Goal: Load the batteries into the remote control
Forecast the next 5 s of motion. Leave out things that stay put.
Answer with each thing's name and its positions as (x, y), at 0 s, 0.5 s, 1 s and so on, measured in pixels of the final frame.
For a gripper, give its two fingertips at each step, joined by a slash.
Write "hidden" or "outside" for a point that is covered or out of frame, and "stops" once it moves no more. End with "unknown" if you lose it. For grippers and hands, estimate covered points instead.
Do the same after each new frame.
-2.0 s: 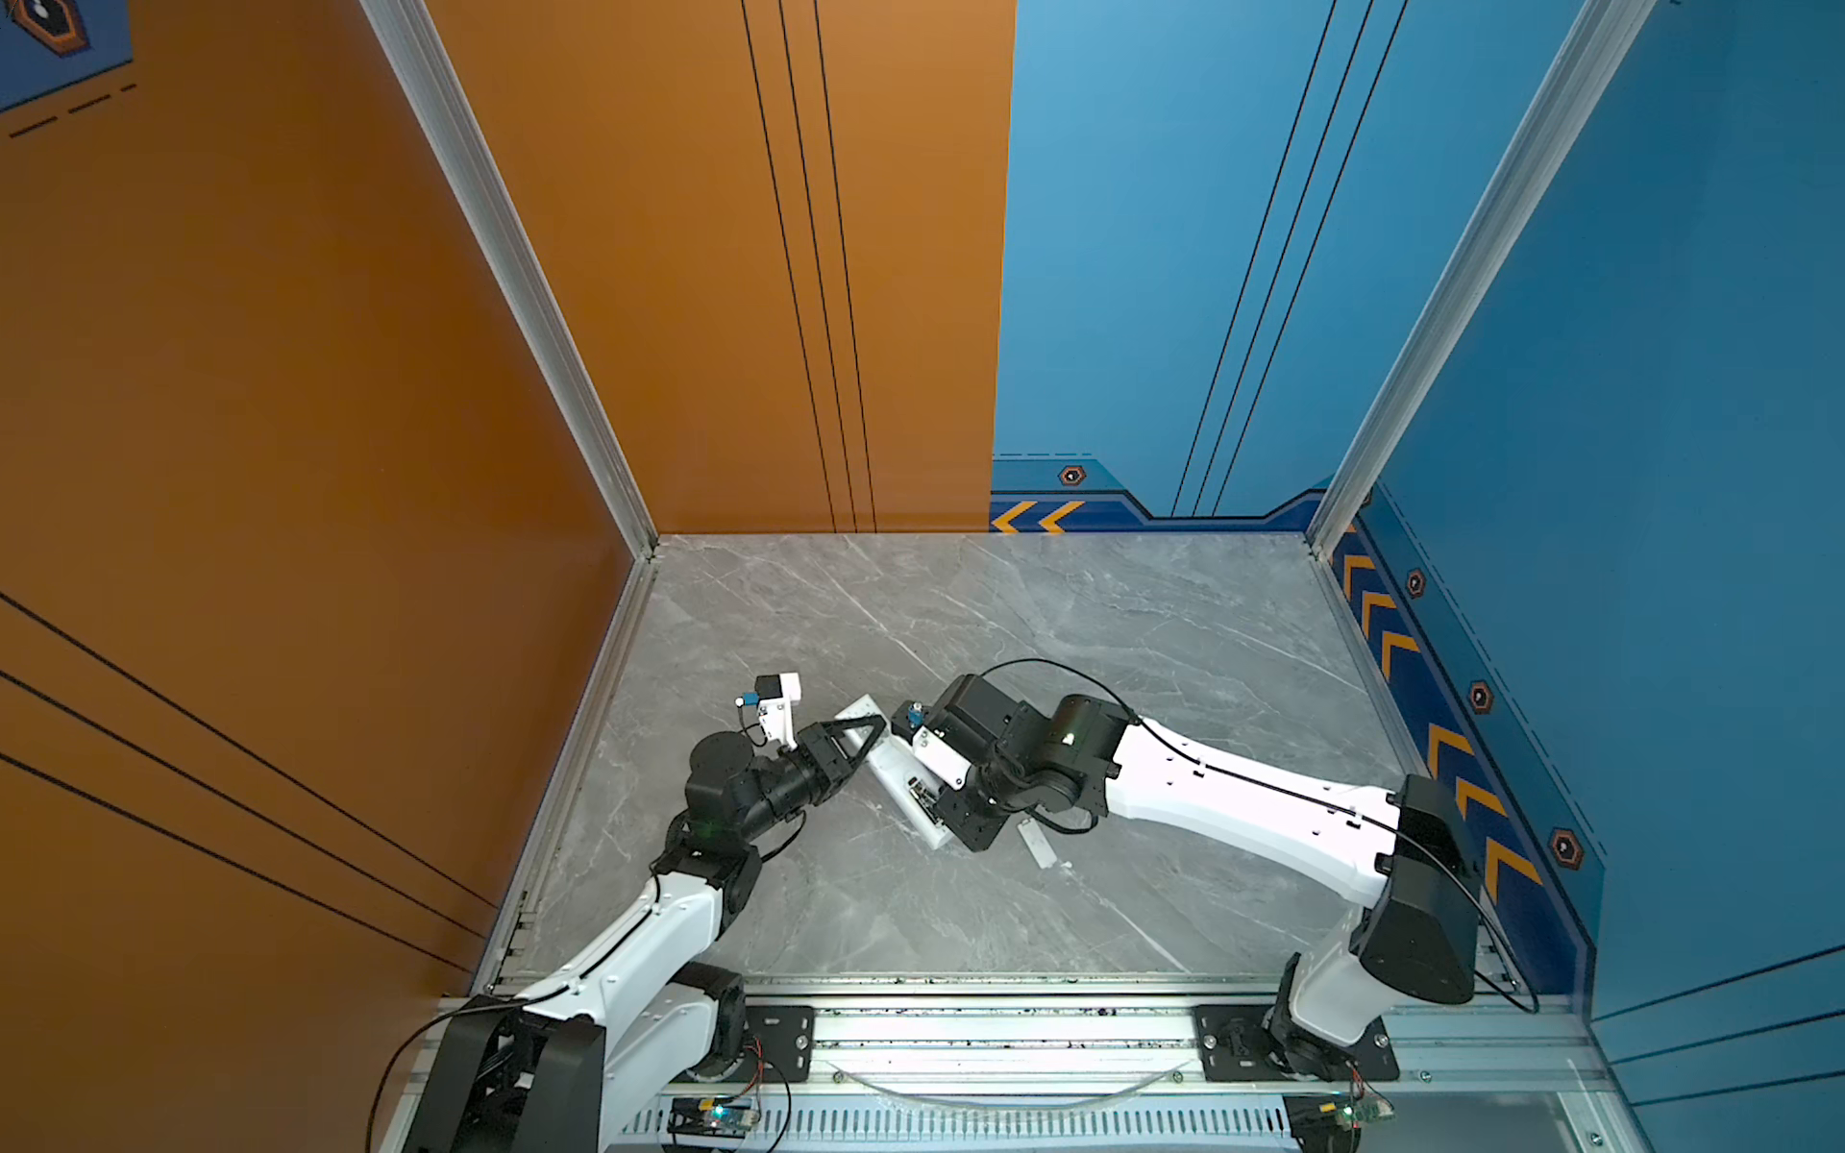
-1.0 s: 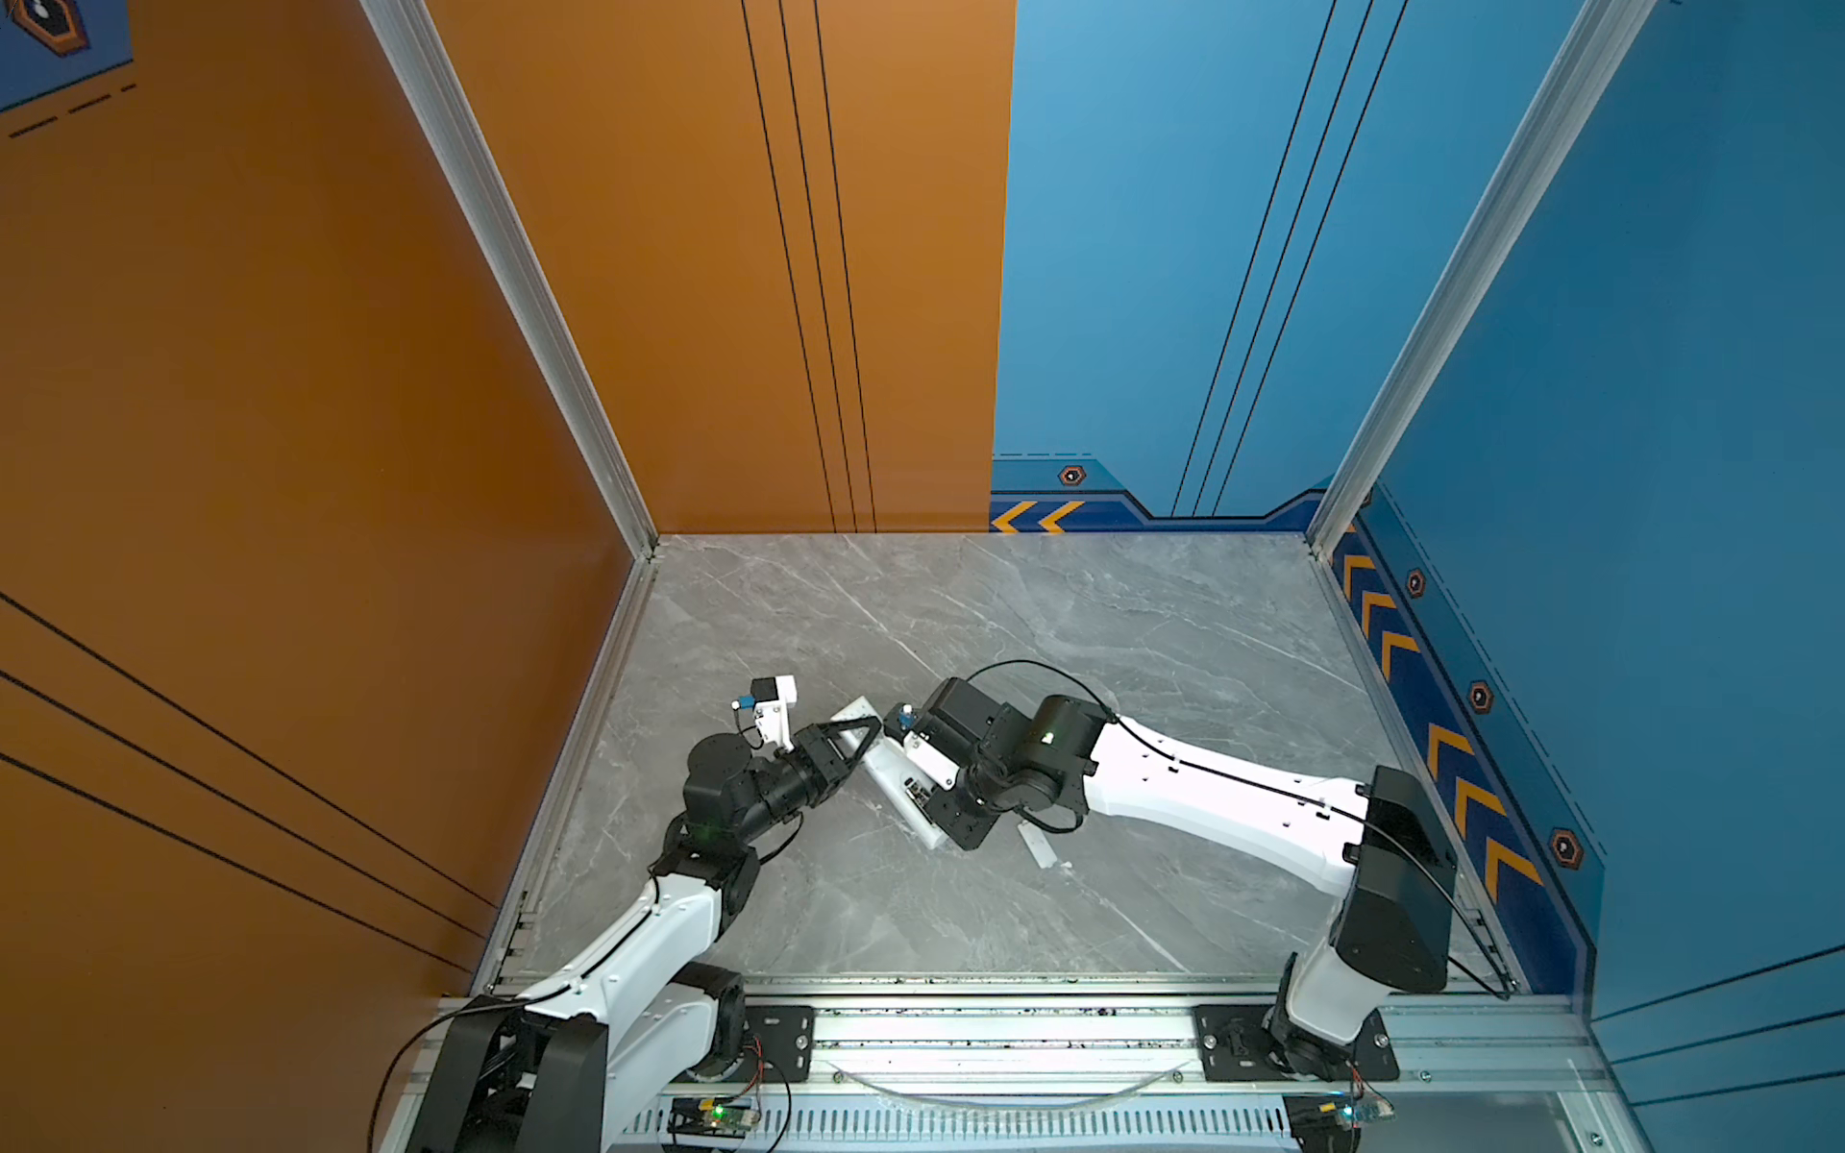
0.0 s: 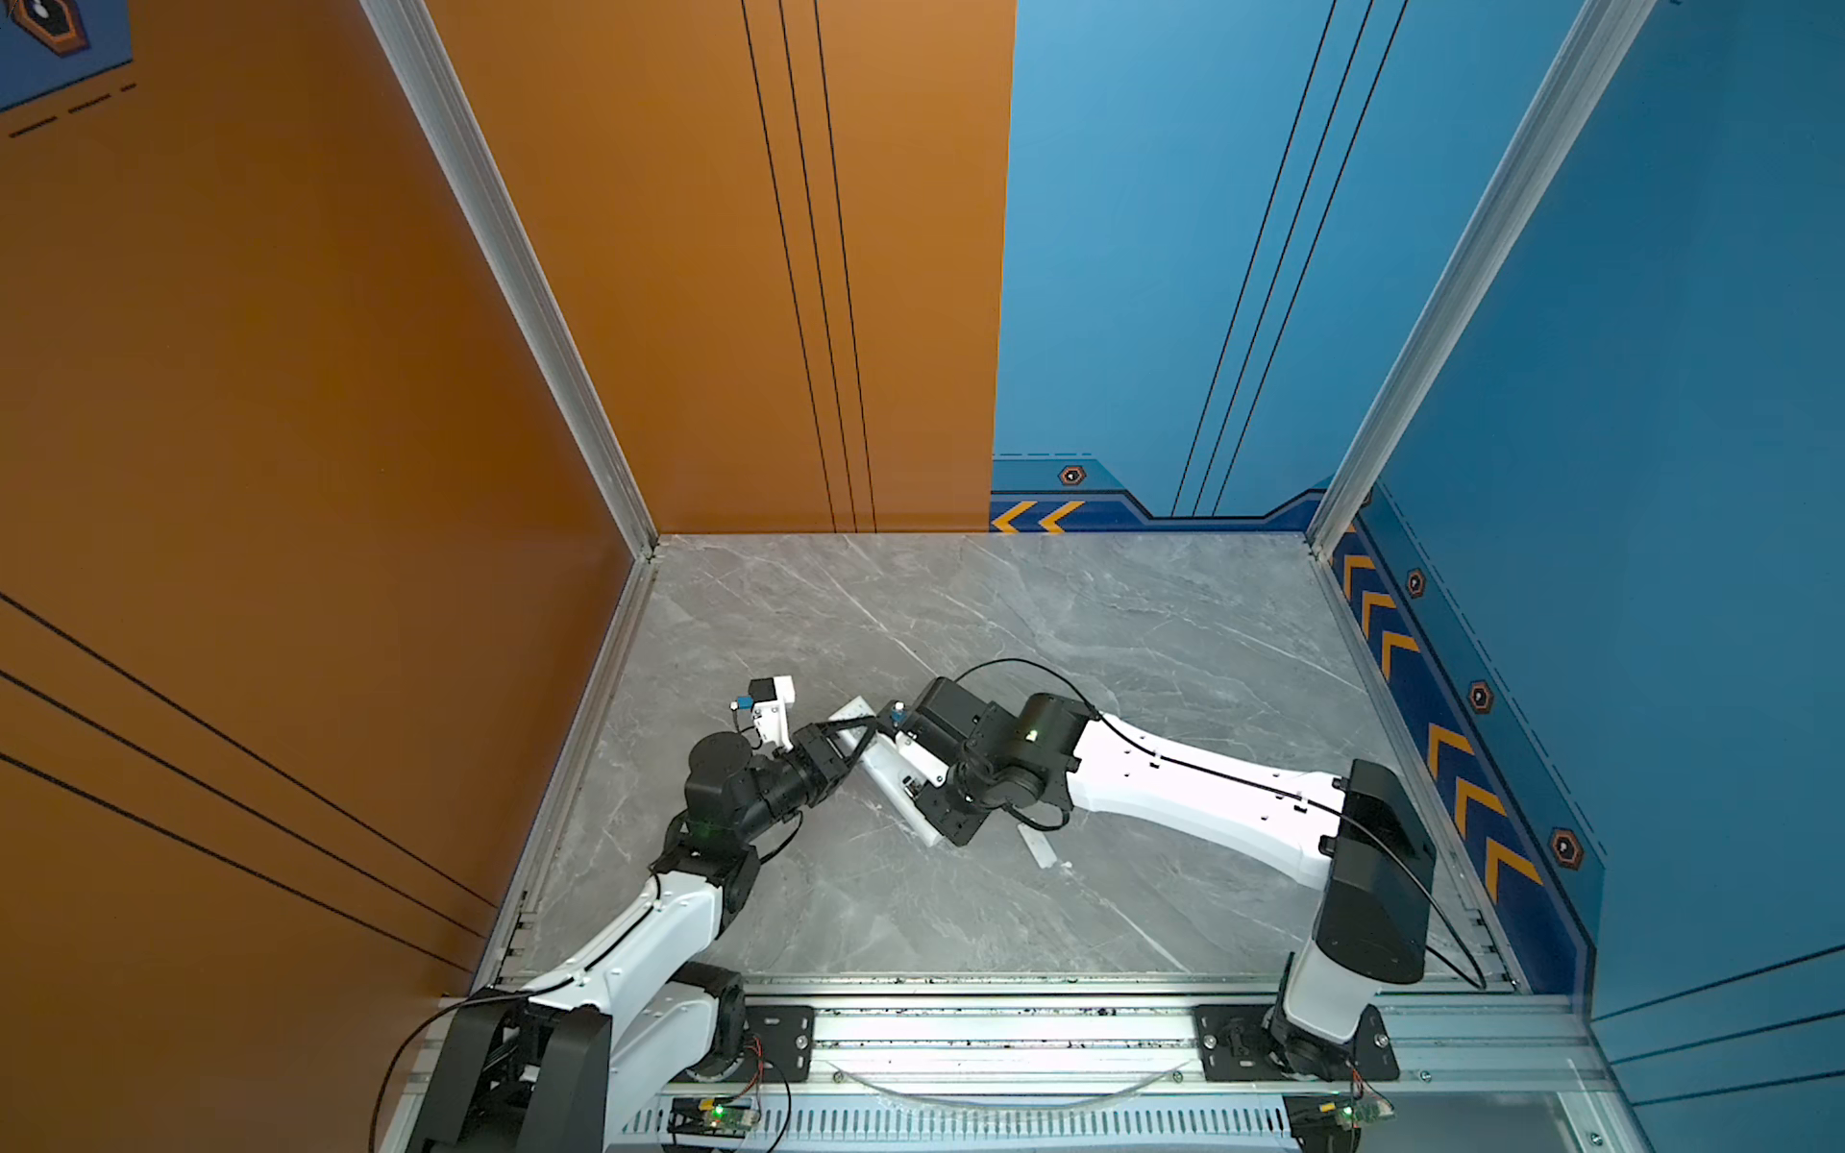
white remote control: (891, 773) (891, 773) (899, 778) (902, 784) (905, 789) (903, 801) (902, 812) stops
black battery: (917, 796) (917, 796) (925, 804) (927, 811) (928, 817) (926, 830) (925, 842) (925, 847) (925, 847) (925, 850) hidden
robot's left gripper: (871, 728)/(875, 722) (872, 728)/(875, 723) (875, 735)/(879, 729) (880, 739)/(883, 734) (882, 742)/(886, 736) (881, 751)/(886, 746) (885, 762)/(889, 756) stops
robot's right gripper: (933, 809)/(942, 798) (923, 809)/(939, 790) (911, 798)/(943, 756) (915, 797)/(949, 741) (940, 811)/(970, 745) (971, 843)/(988, 766) (977, 866)/(984, 789) (979, 870)/(981, 797) (981, 867)/(981, 801) (981, 866)/(979, 812) (967, 875)/(962, 830)

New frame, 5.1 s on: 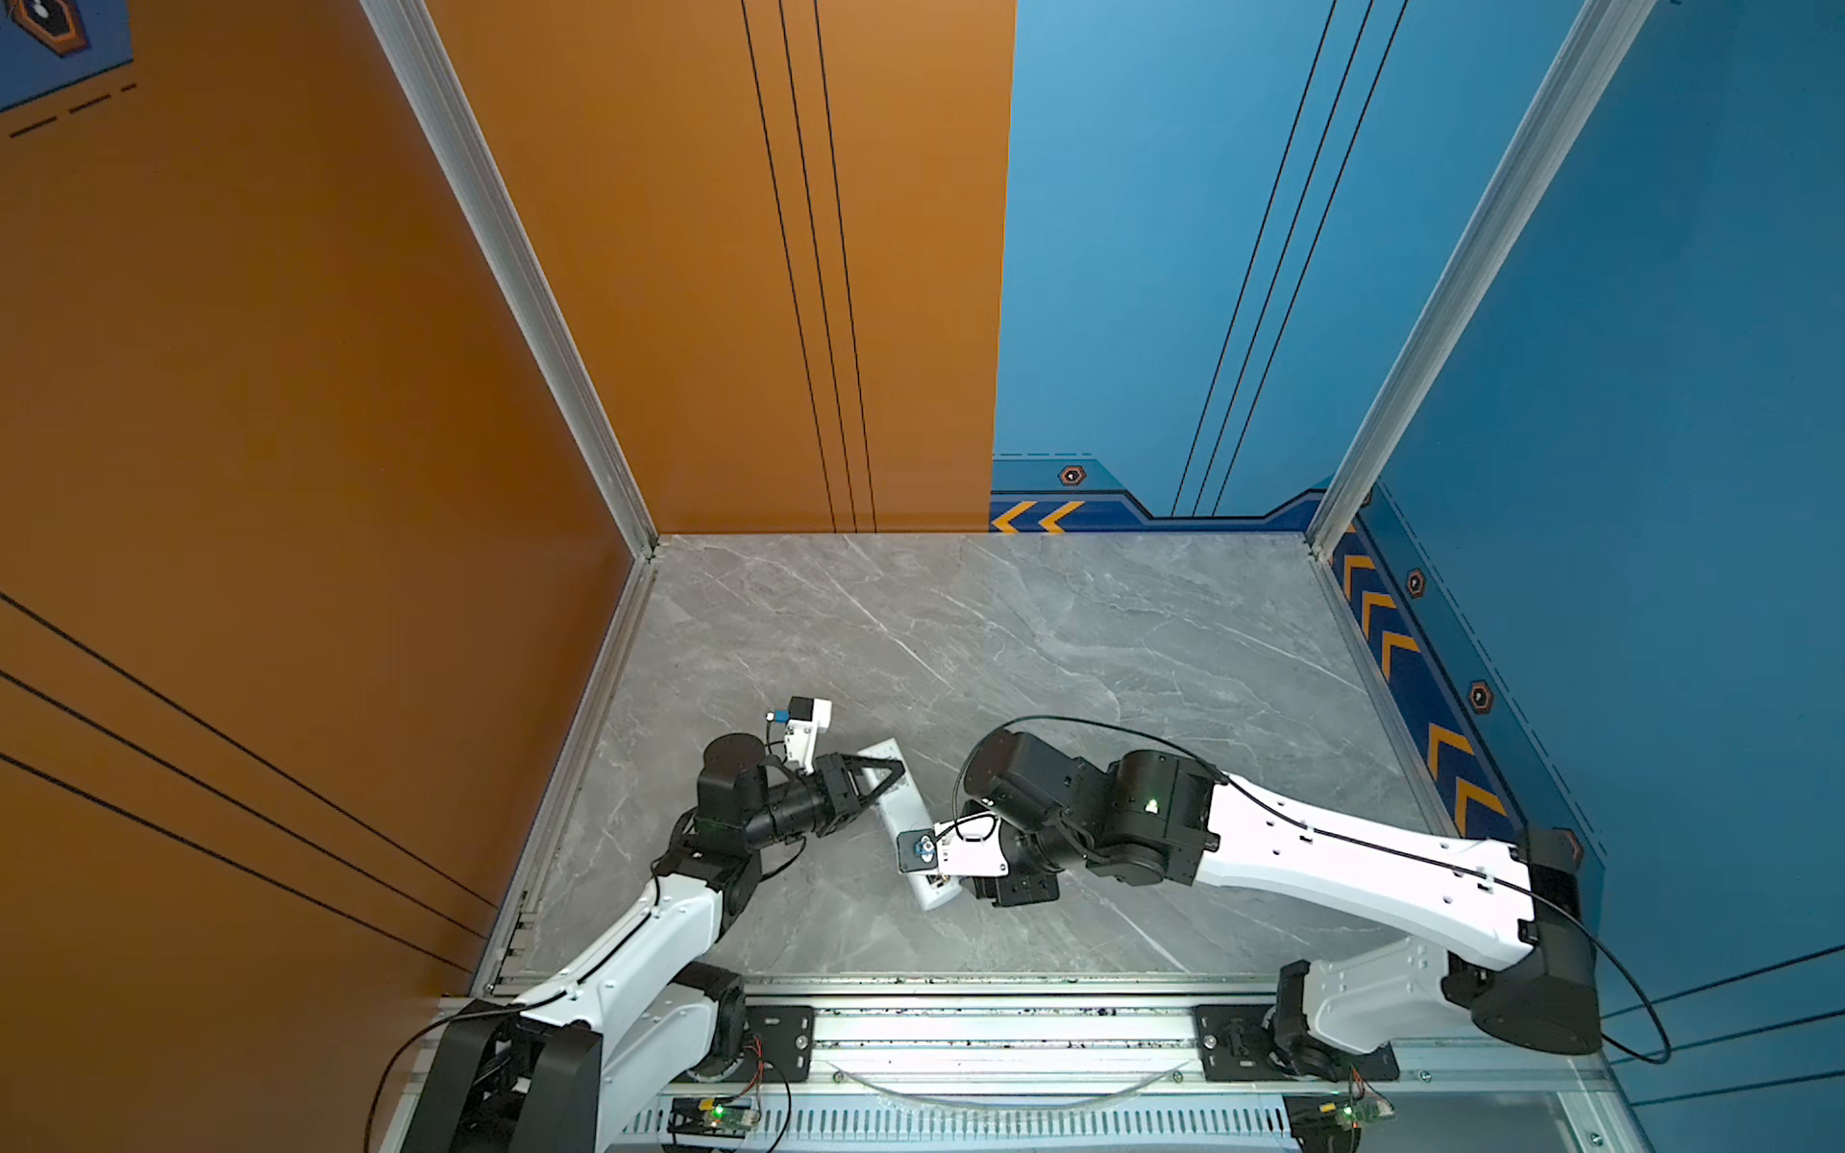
robot's right gripper: (964, 878)/(959, 835) (961, 882)/(955, 846) (958, 887)/(952, 855) (958, 887)/(953, 861) (958, 886)/(953, 865) stops

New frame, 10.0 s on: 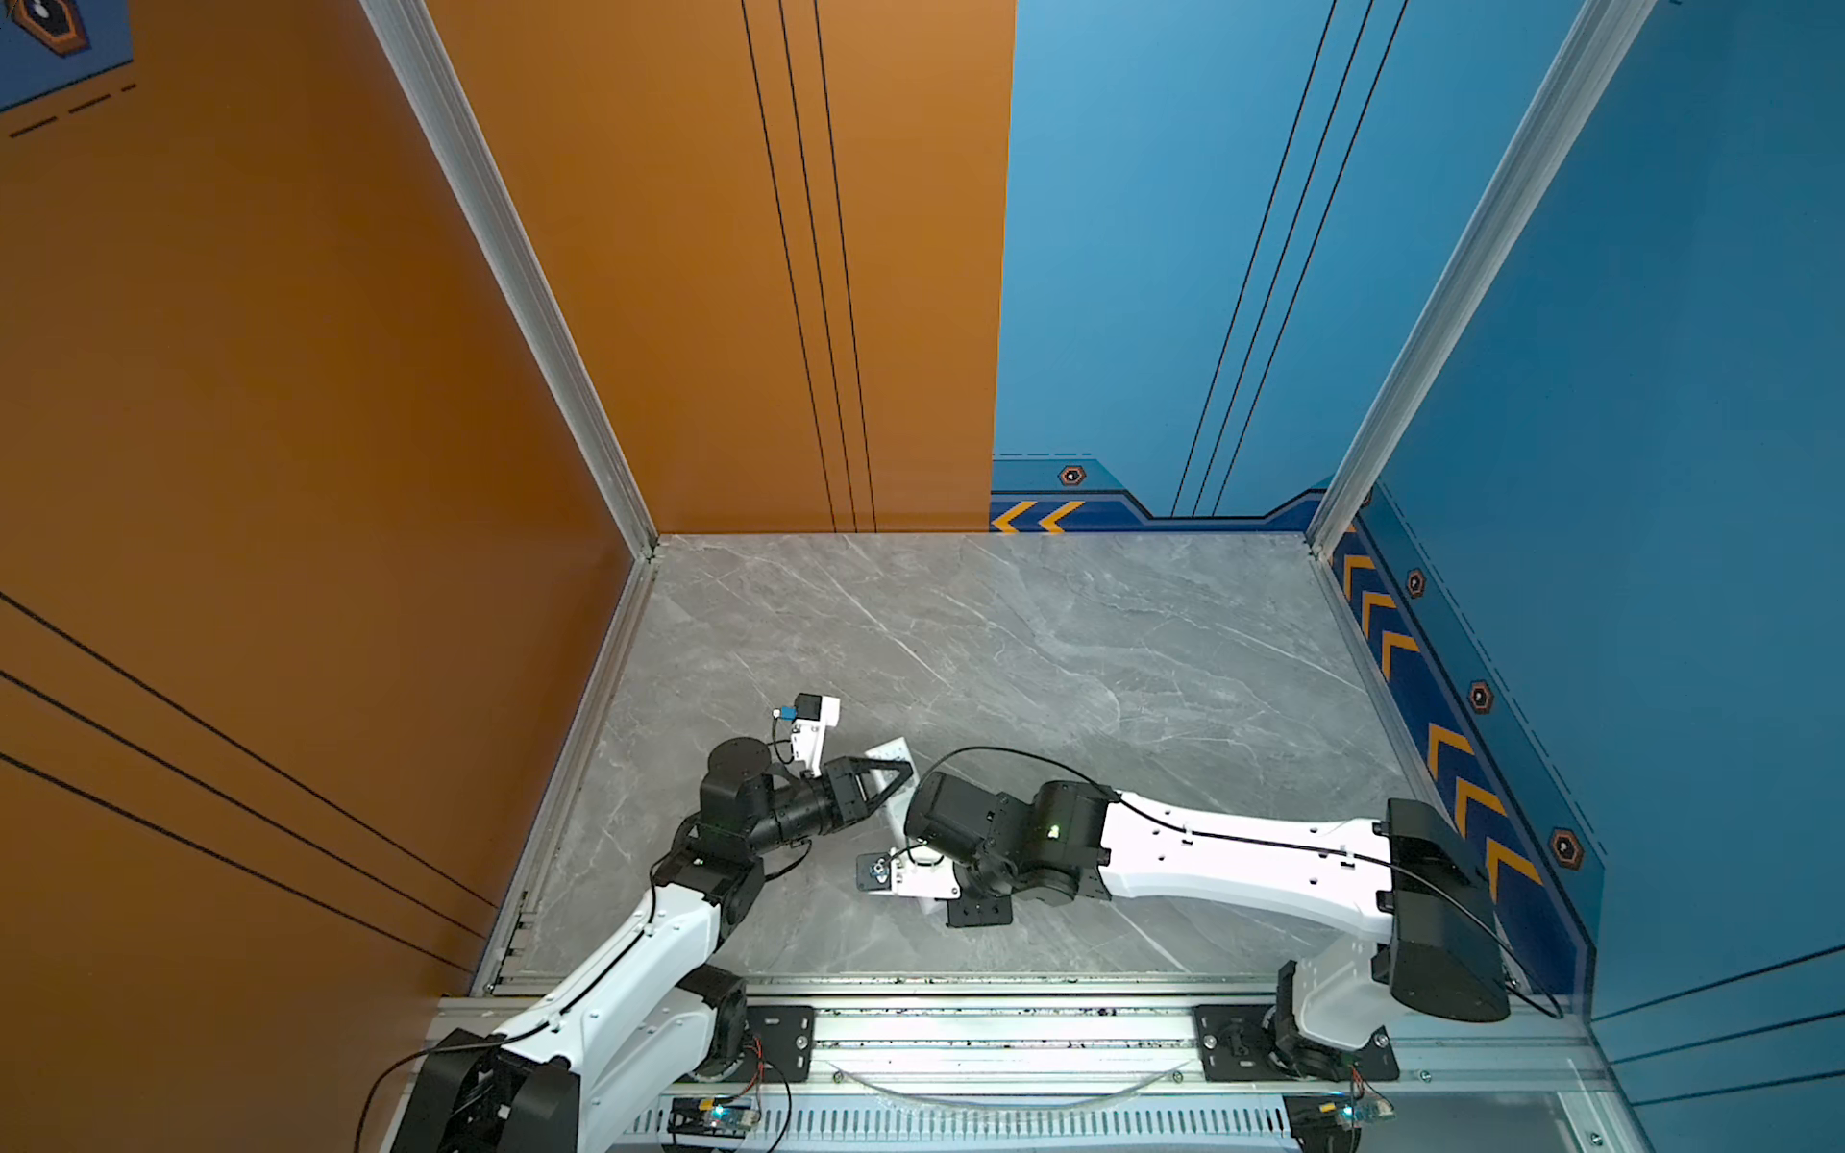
robot's right gripper: (938, 884)/(938, 875) (940, 885)/(939, 866) (943, 875)/(942, 861) (937, 871)/(937, 862) (935, 868)/(935, 858) (953, 848)/(964, 799) (1015, 765)/(1061, 720) (1025, 801)/(1071, 763) (1017, 821)/(1058, 791) (1017, 833)/(1052, 808) (1016, 835)/(1044, 816)

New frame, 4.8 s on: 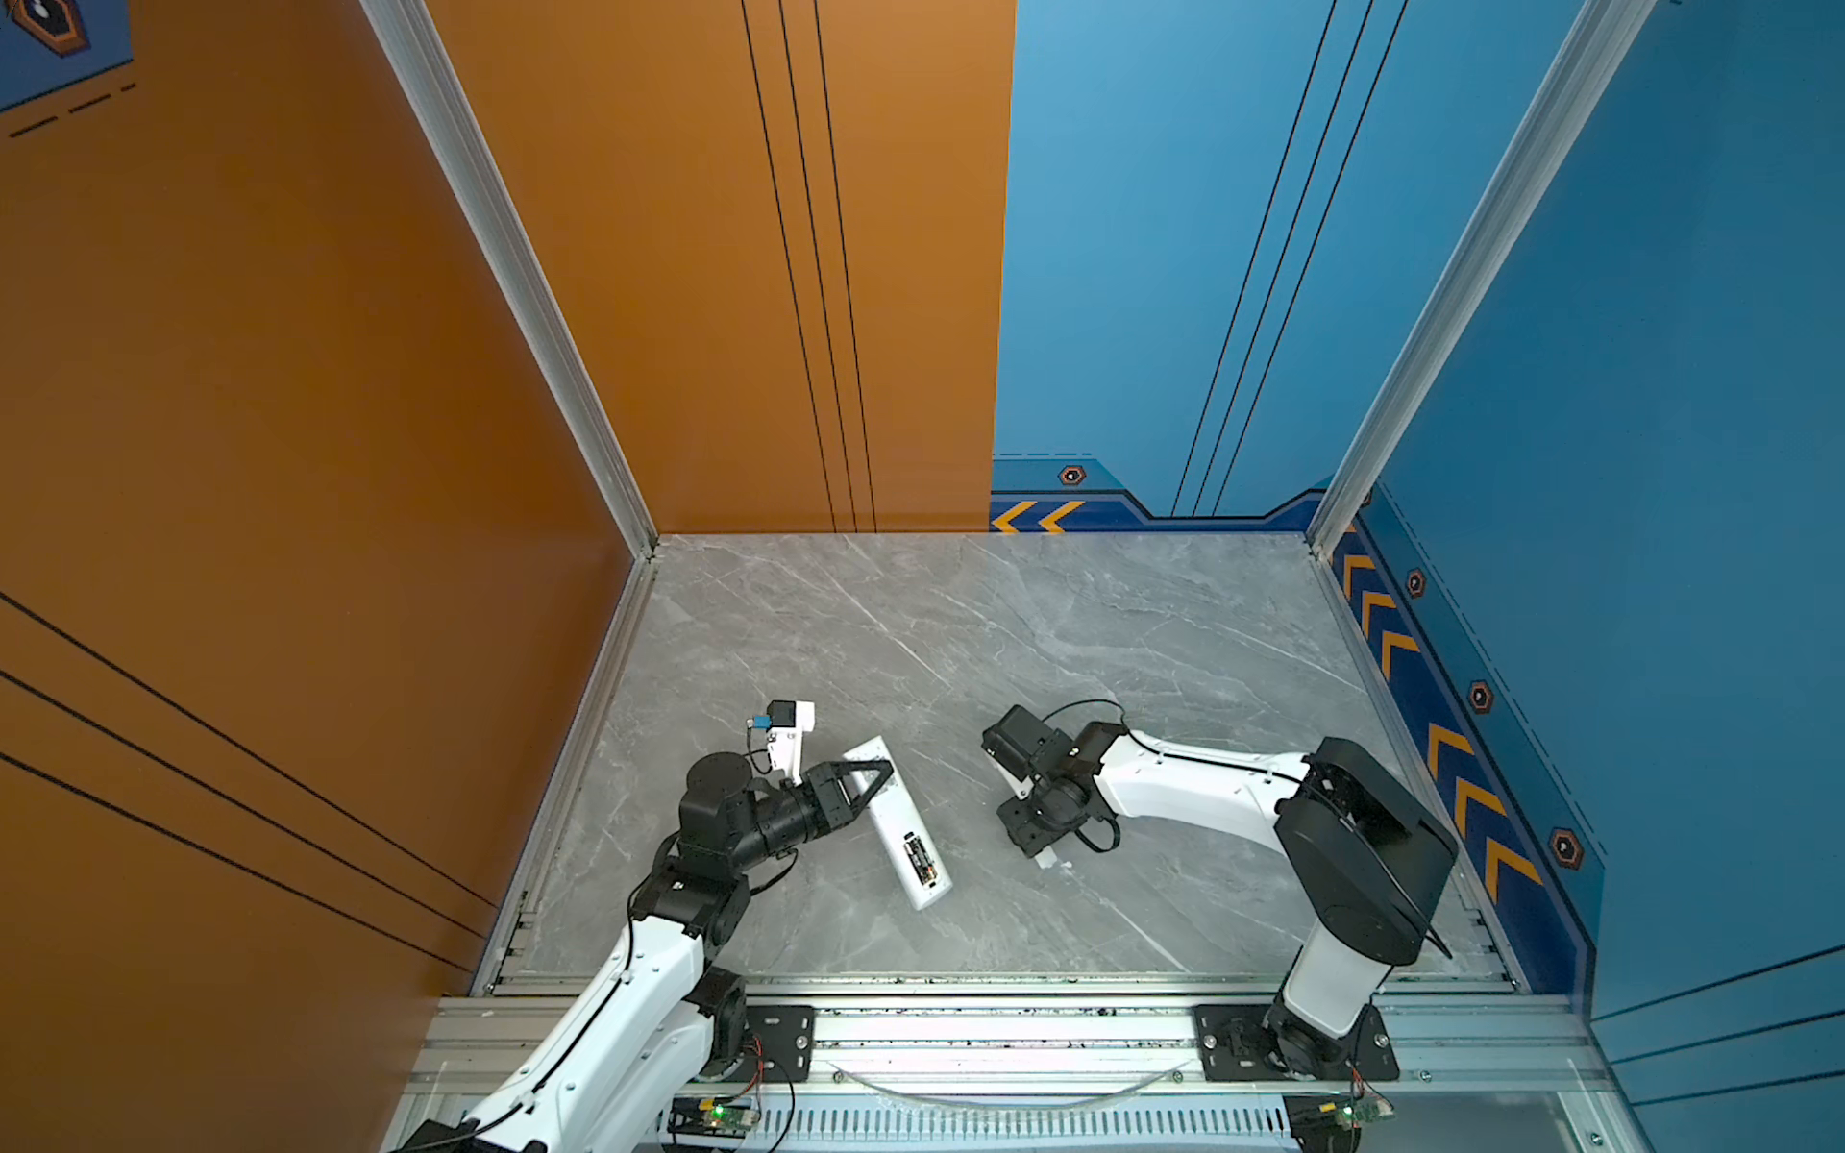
robot's right gripper: (1016, 836)/(1048, 813) (1017, 832)/(1038, 817) (1018, 830)/(1035, 818) (1020, 828)/(1034, 819) (1024, 829)/(1042, 816) (1026, 828)/(1040, 818) (1026, 830)/(1039, 821) (1020, 812)/(1032, 803) (989, 805)/(1001, 796) (948, 798)/(961, 787) (924, 802)/(937, 791)

